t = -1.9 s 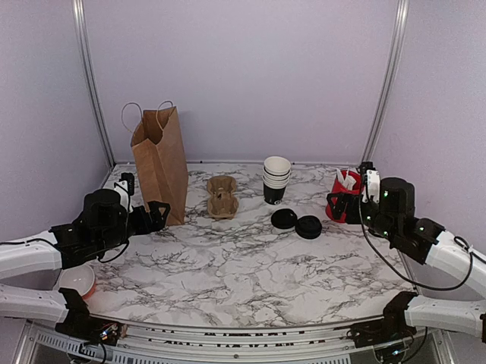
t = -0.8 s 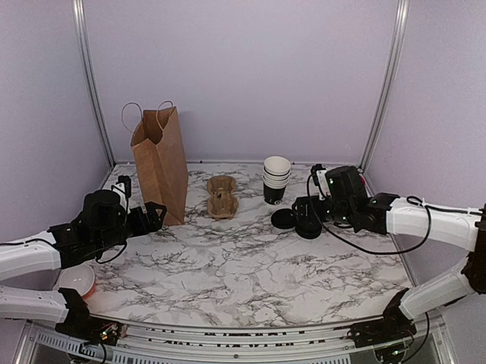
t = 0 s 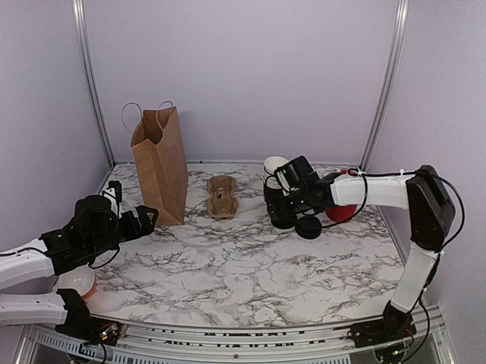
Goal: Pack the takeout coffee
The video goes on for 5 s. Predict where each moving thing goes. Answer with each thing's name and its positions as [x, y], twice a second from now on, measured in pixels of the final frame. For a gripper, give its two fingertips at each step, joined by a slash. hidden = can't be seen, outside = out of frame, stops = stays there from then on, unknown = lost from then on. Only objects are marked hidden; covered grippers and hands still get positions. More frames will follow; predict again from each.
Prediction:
black paper cup: [276, 174] [276, 174] [276, 174] [276, 174] [276, 174] [276, 174] [276, 174] [276, 174] [277, 165] [278, 158] [283, 144]
robot's right gripper: [268, 211]/[294, 203] [266, 210]/[291, 202] [270, 209]/[295, 201] [261, 174]/[286, 167] [262, 165]/[274, 161] [265, 166]/[272, 164] [267, 167]/[271, 165] [267, 168]/[270, 167] [267, 161]/[267, 161] [266, 152]/[266, 152] [273, 130]/[273, 130]

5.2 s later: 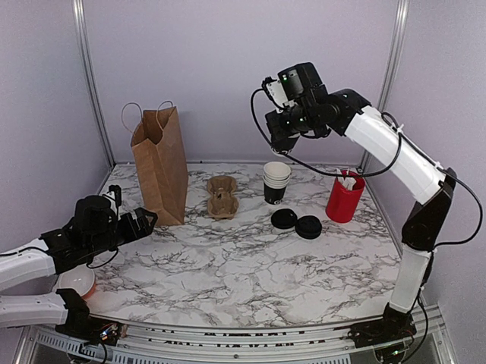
black paper cup: [285, 138] [276, 192] [263, 242] [254, 255] [251, 259] [246, 263] stops
robot's right gripper: [274, 126]/[274, 126] [260, 196]/[260, 196] [252, 242]/[252, 242] [244, 250]/[244, 250] [243, 252]/[245, 251] [237, 248]/[243, 243] [253, 218]/[270, 209] [273, 212]/[298, 202] [270, 220]/[293, 210] [272, 218]/[292, 210] [274, 216]/[296, 208]

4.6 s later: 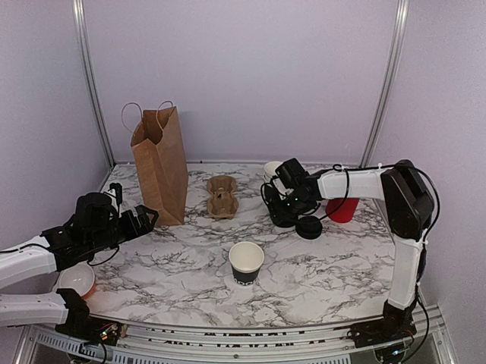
black plastic lid: [285, 218] [285, 217] [285, 217] [285, 218] [283, 211] [272, 214] [257, 227] [256, 233] [254, 236] [249, 241] [245, 250]
robot's left gripper: [133, 224]/[157, 214] [133, 224]/[157, 214] [133, 224]/[156, 214] [133, 224]/[157, 214] [133, 224]/[156, 214] [143, 226]/[166, 217] [159, 225]/[180, 217] [153, 224]/[173, 210] [167, 228]/[187, 216] [187, 235]/[208, 225] [196, 239]/[218, 231]
robot's right gripper: [273, 217]/[293, 210] [274, 216]/[296, 208] [275, 216]/[296, 208] [277, 219]/[296, 212] [275, 215]/[294, 208] [269, 204]/[289, 196] [251, 232]/[272, 220] [250, 236]/[271, 223] [248, 240]/[269, 227] [241, 247]/[262, 233] [235, 258]/[256, 242]

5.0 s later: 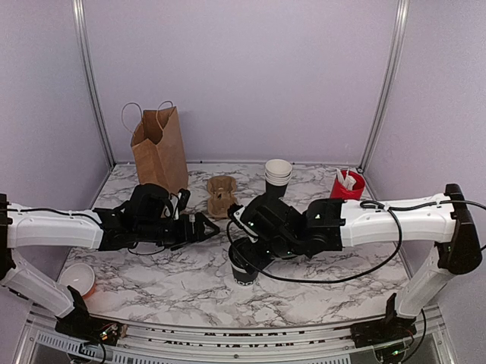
robot's left gripper: [197, 239]/[219, 231] [200, 245]/[222, 239] [204, 248]/[224, 243] [211, 252]/[227, 249] [210, 251]/[227, 251] [212, 253]/[228, 253] [212, 253]/[229, 252] stops
robot's right gripper: [235, 258]/[256, 243] [235, 260]/[256, 245] [233, 261]/[255, 247] [232, 262]/[254, 248] [231, 262]/[253, 248] [231, 261]/[254, 248] [231, 261]/[255, 248] [231, 262]/[256, 249] [235, 266]/[260, 251] [239, 268]/[261, 253] [241, 268]/[262, 253]

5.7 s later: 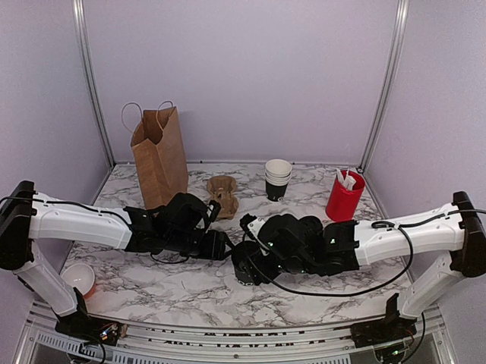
robot's right gripper: [243, 268]/[263, 253] [241, 265]/[263, 252] [245, 261]/[267, 249] [246, 255]/[269, 244] [251, 268]/[270, 254] [250, 267]/[271, 253] [248, 260]/[270, 247] [259, 288]/[279, 276] [242, 253]/[265, 241] [237, 266]/[260, 254] [240, 255]/[253, 248]

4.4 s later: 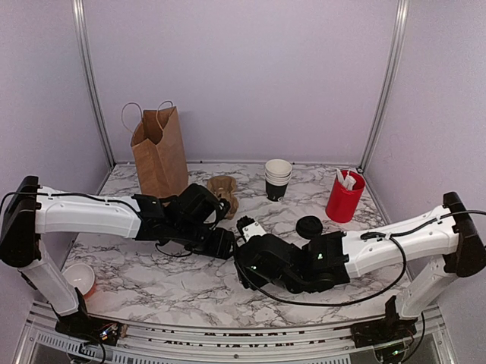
black paper cup: [249, 265] [250, 266] [250, 266] [250, 266] [250, 267] [256, 271] [257, 269] [254, 267] [245, 260] [242, 258] [241, 258]
black plastic lid: [250, 256] [250, 256] [251, 256] [251, 256] [251, 257] [257, 261] [257, 260] [254, 258] [245, 251] [242, 249] [241, 249]
robot's left gripper: [219, 249]/[238, 252] [219, 249]/[238, 252] [219, 249]/[237, 252] [219, 249]/[237, 252] [218, 249]/[237, 252] [218, 249]/[237, 253] [221, 247]/[240, 251] [220, 256]/[239, 262] [212, 247]/[229, 250] [207, 253]/[222, 255] [212, 260]/[224, 262]
robot's right gripper: [237, 266]/[259, 254] [238, 259]/[258, 249] [244, 257]/[247, 255] [242, 250]/[242, 250] [258, 284]/[258, 284] [247, 252]/[248, 252] [261, 254]/[277, 246] [261, 260]/[277, 256] [253, 251]/[265, 252] [245, 248]/[265, 249] [241, 232]/[256, 224]

